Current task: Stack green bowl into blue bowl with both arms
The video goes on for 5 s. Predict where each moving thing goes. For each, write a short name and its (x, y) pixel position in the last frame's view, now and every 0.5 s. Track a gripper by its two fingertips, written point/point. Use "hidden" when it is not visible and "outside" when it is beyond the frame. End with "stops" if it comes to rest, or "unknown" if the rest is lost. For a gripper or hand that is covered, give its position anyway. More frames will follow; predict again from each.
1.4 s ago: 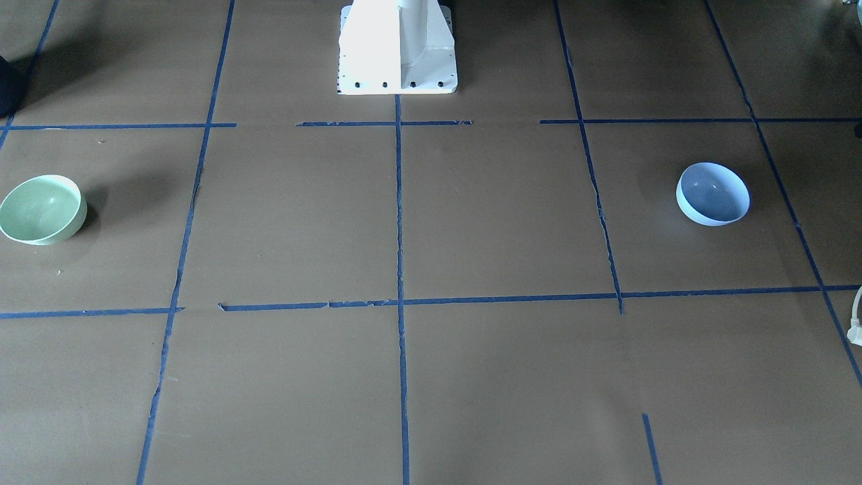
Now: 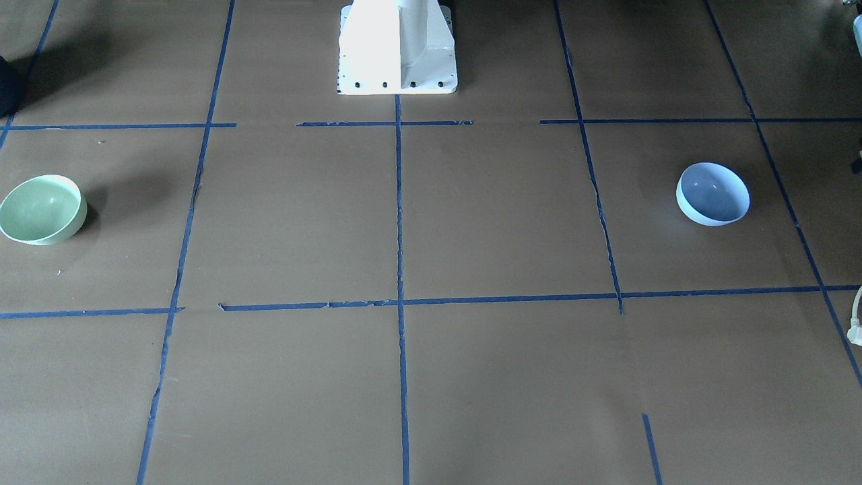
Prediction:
blue bowl: (713, 194) (711, 194) (710, 193) (709, 193) (611, 199) (508, 205) (406, 211) (396, 212) stops
right gripper: outside outside outside (733, 191)/(741, 187) (636, 195)/(644, 192) (534, 198)/(542, 196) (433, 202)/(441, 200) (454, 201)/(467, 203) (487, 201)/(504, 205) outside outside

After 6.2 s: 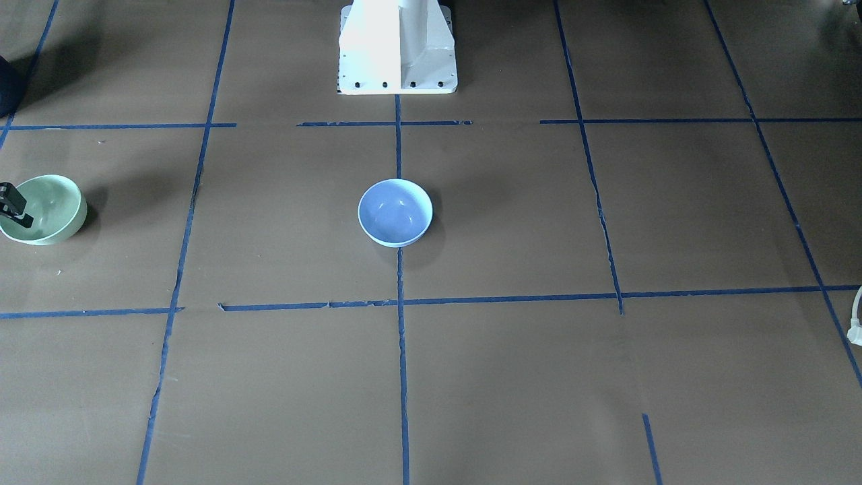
green bowl: (43, 210) (63, 213) (192, 214) (336, 215) (360, 212) (378, 209) (393, 206) stops
left gripper: (30, 224)/(11, 226) (39, 220)/(30, 221) (165, 217)/(156, 216) (304, 213)/(296, 210) (333, 208)/(324, 208) (356, 202)/(346, 205) (376, 198)/(365, 203) outside outside outside outside

